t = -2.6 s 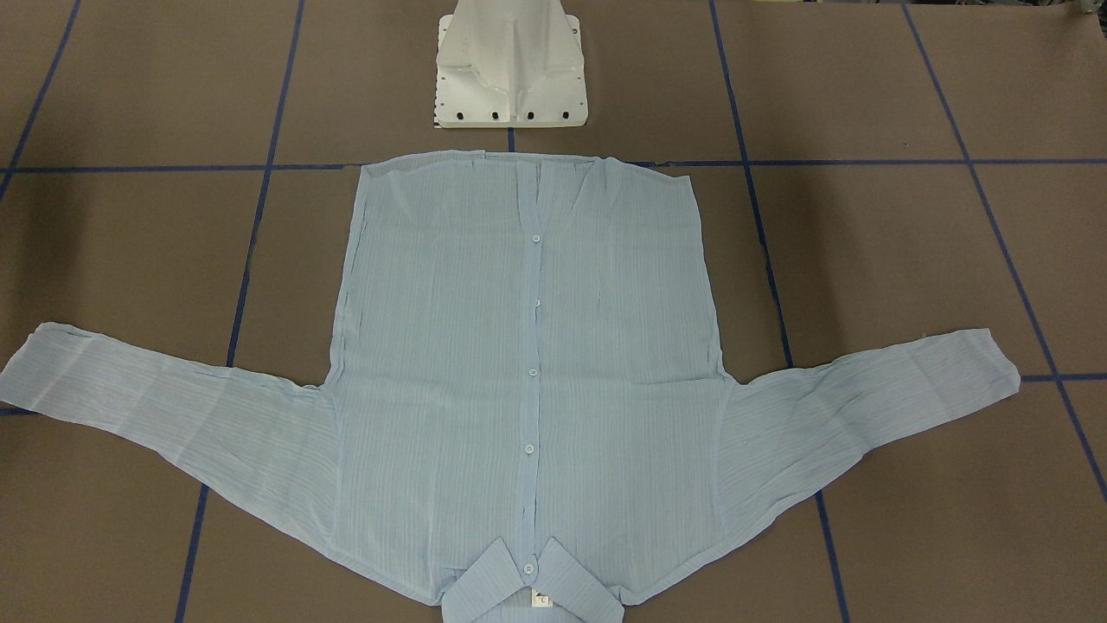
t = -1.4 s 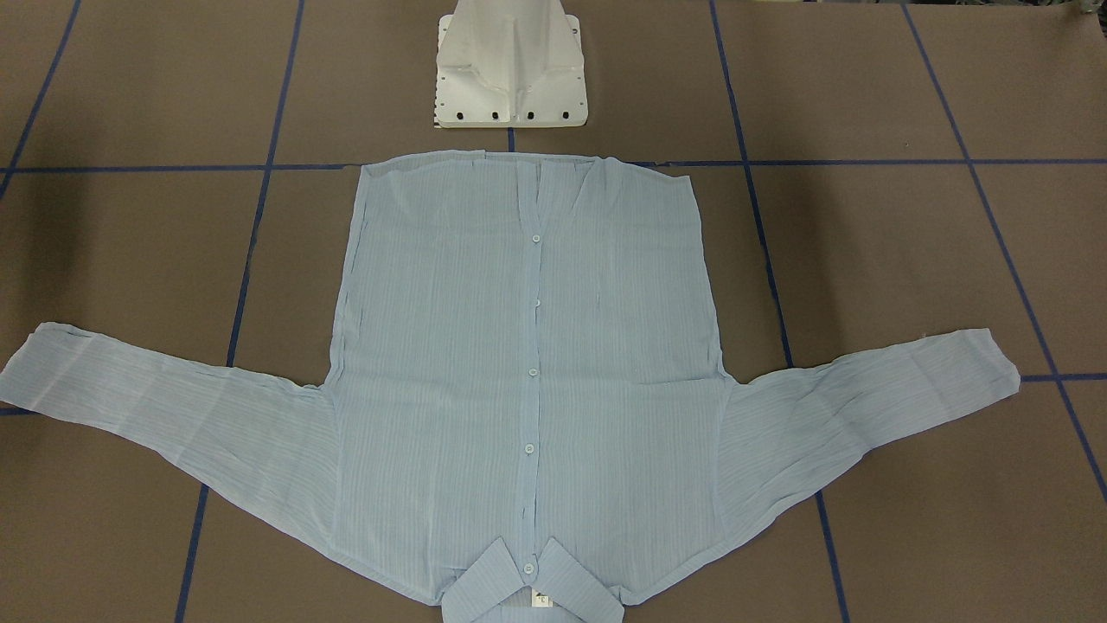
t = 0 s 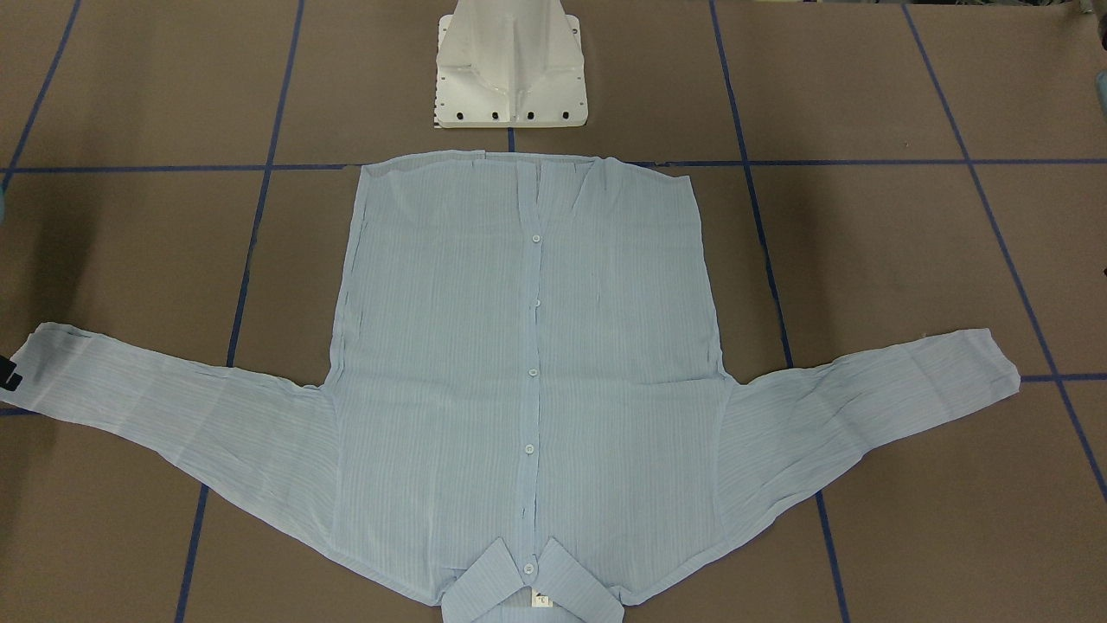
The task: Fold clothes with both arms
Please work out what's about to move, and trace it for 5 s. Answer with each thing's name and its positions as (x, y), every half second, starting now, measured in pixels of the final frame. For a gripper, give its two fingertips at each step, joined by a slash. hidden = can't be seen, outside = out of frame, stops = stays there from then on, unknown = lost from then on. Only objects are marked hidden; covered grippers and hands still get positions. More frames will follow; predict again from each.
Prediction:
light blue button-up shirt: (524, 388) (524, 388) (524, 388) (524, 388) (526, 388) (528, 388) (529, 388) (549, 388) (568, 388) stops
robot's left gripper: outside outside outside outside outside outside/(1100, 275) outside/(1094, 272) outside/(1095, 274) outside/(1095, 274) outside/(1094, 275) outside/(1073, 284)
robot's right gripper: (19, 382)/outside (16, 386)/outside (23, 393)/outside (25, 392)/outside (11, 388)/(10, 387) (46, 381)/(45, 381) (172, 375)/(171, 375) (367, 412)/(366, 412) (562, 420)/(561, 420) (623, 409)/(622, 409) (650, 412)/(615, 394)

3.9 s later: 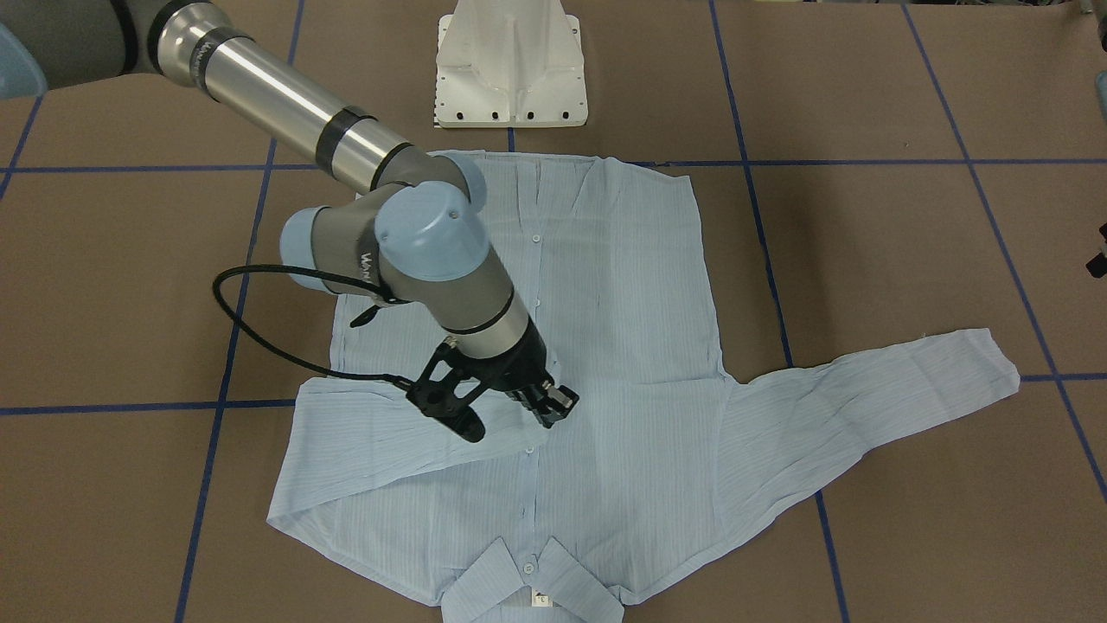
robot's left gripper: outside/(1095, 275) outside/(1094, 274) outside/(1076, 282) (1091, 339)/(1033, 328) (1045, 369)/(991, 361) (1020, 372)/(970, 366) (1028, 374)/(980, 370) (1023, 376)/(986, 373) (1004, 386)/(1001, 386) (980, 408)/(980, 408) (816, 390)/(815, 390)
robot's right gripper: (548, 421)/(548, 421) (621, 410)/(621, 410) (646, 411)/(617, 397) (655, 411)/(597, 382) (608, 407)/(553, 380) (591, 406)/(538, 379) (592, 404)/(539, 377) (592, 404)/(539, 378) (587, 405)/(534, 379) (568, 409)/(516, 382) (461, 417)/(413, 390)

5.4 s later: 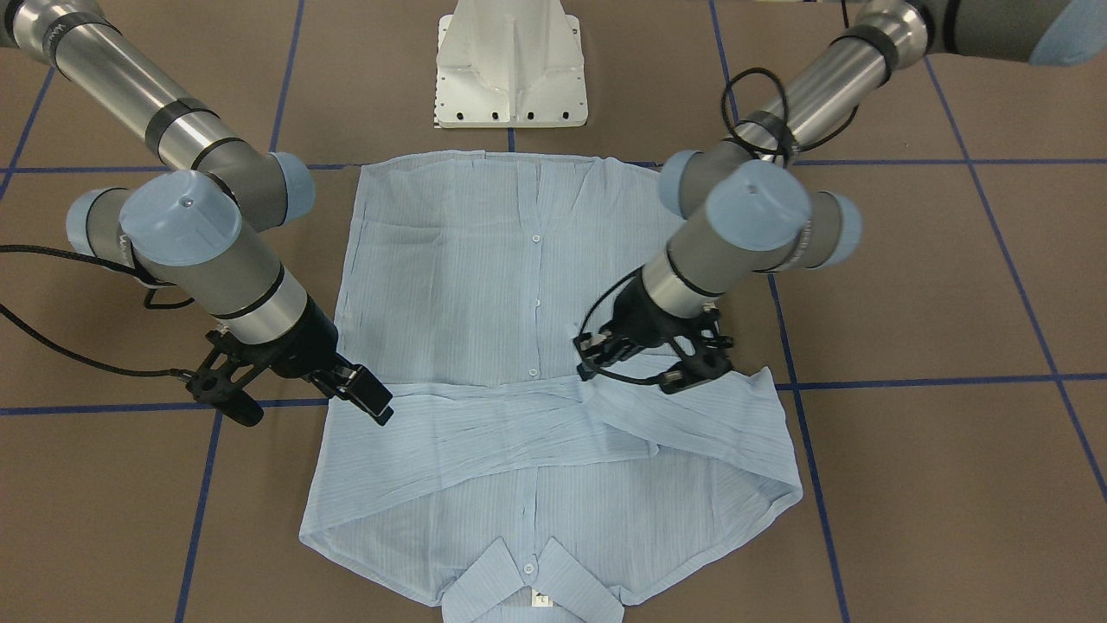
robot's left gripper: (587, 375)/(587, 375) (482, 358)/(481, 358) (474, 349)/(450, 352) (500, 310)/(446, 311) (575, 258)/(524, 251) (599, 262)/(550, 258) (613, 269)/(565, 267) stops
robot's right gripper: (386, 417)/(338, 393) (328, 407)/(282, 385) (317, 405)/(271, 383) (362, 372)/(315, 355) (402, 281)/(354, 268) (417, 207)/(377, 192) (403, 190)/(367, 172) (391, 190)/(360, 173) (384, 189)/(357, 173) stops

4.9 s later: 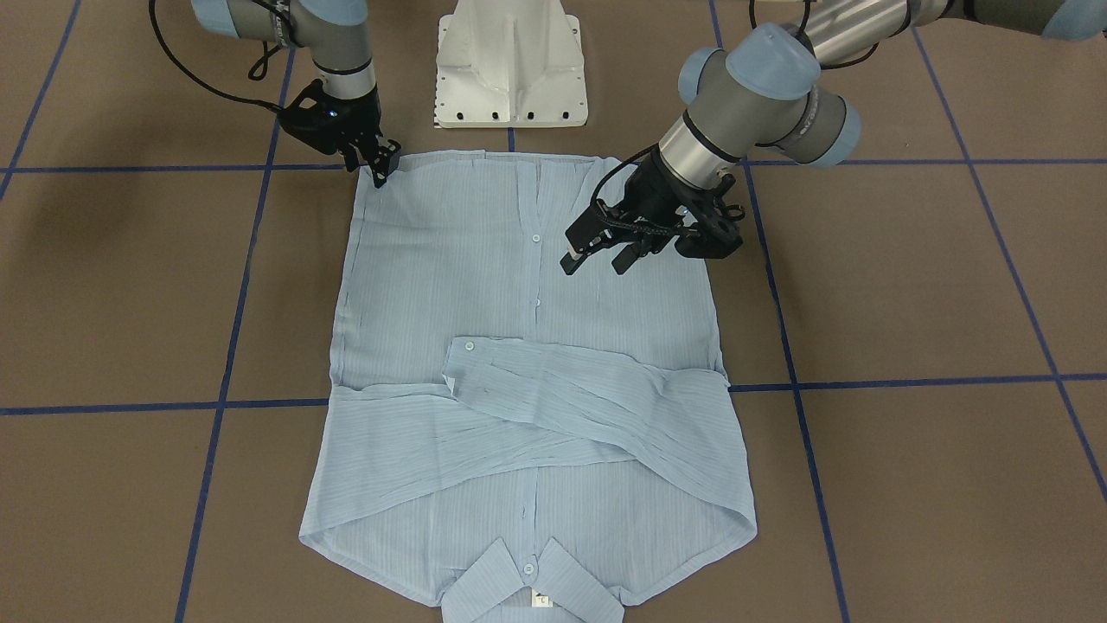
robot's left gripper: (614, 272)/(566, 271) (615, 273)/(567, 272) (637, 262)/(592, 265) (683, 214)/(640, 220) (702, 197)/(660, 207) (698, 185)/(662, 195) (683, 189)/(673, 192) (669, 167)/(669, 168) (651, 104)/(651, 104) (672, 141)/(672, 141) (708, 258)/(708, 258)
robot's right gripper: (380, 185)/(355, 171) (369, 177)/(369, 176) (374, 168)/(374, 168) (374, 167)/(374, 167) (375, 167)/(374, 167) (375, 167)/(375, 167) (377, 167)/(377, 166) (376, 162)/(376, 162) (347, 132)/(347, 132) (333, 149)/(333, 149) (323, 242)/(323, 242)

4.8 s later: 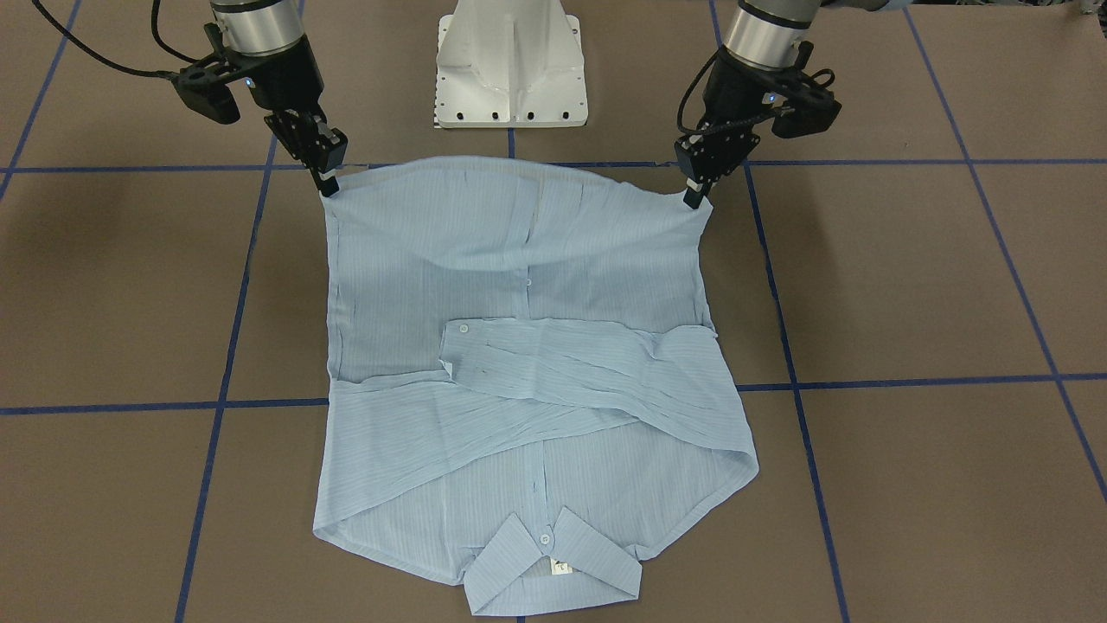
light blue button-up shirt: (528, 386) (530, 408) (532, 430) (533, 442) stops
robot's left gripper: (691, 204)/(691, 204) (713, 310)/(713, 311) (723, 405)/(723, 405) (736, 449)/(736, 449) (742, 457)/(742, 457) (749, 463)/(749, 463) (768, 471)/(763, 474) (795, 477)/(776, 491) stops
robot's right gripper: (332, 192)/(332, 192) (314, 305)/(313, 305) (323, 419)/(323, 419) (317, 496)/(317, 496) (324, 510)/(323, 509) (325, 509)/(325, 509) (337, 516)/(316, 495) (339, 437)/(295, 403) (352, 374)/(311, 345) (351, 362)/(318, 339) (332, 324)/(332, 323)

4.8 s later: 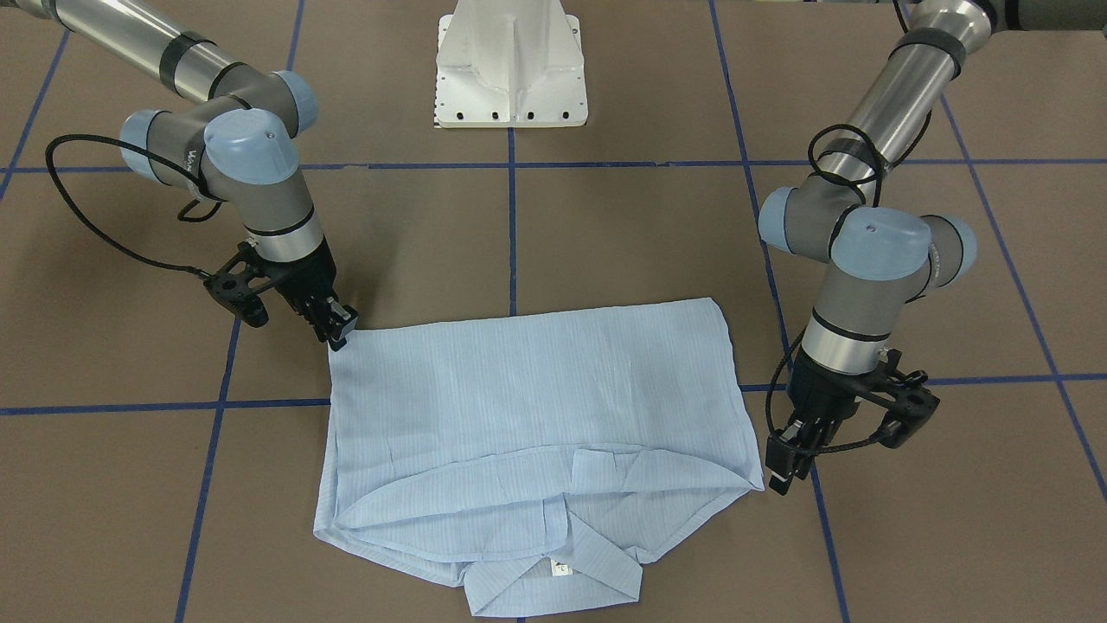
light blue button-up shirt: (534, 445) (534, 445) (534, 445) (534, 445) (534, 445) (532, 442) (510, 416) (478, 346) (446, 276) (424, 227) (424, 227)
robot's left gripper: (796, 477)/(778, 491) (796, 477)/(777, 491) (796, 477)/(778, 491) (796, 477)/(777, 491) (796, 476)/(778, 491) (797, 476)/(779, 490) (797, 476)/(779, 490) (791, 473)/(773, 487) (738, 401)/(718, 410) (637, 254)/(616, 262) (608, 220)/(585, 230)
robot's right gripper: (341, 347)/(327, 338) (328, 290)/(328, 290) (338, 290)/(333, 286) (348, 339)/(325, 320) (349, 354)/(328, 336) (338, 345)/(337, 344) (326, 273)/(326, 273) (352, 126)/(352, 126) (370, 52)/(369, 51) (382, 52)/(364, 44) (380, 152)/(345, 129)

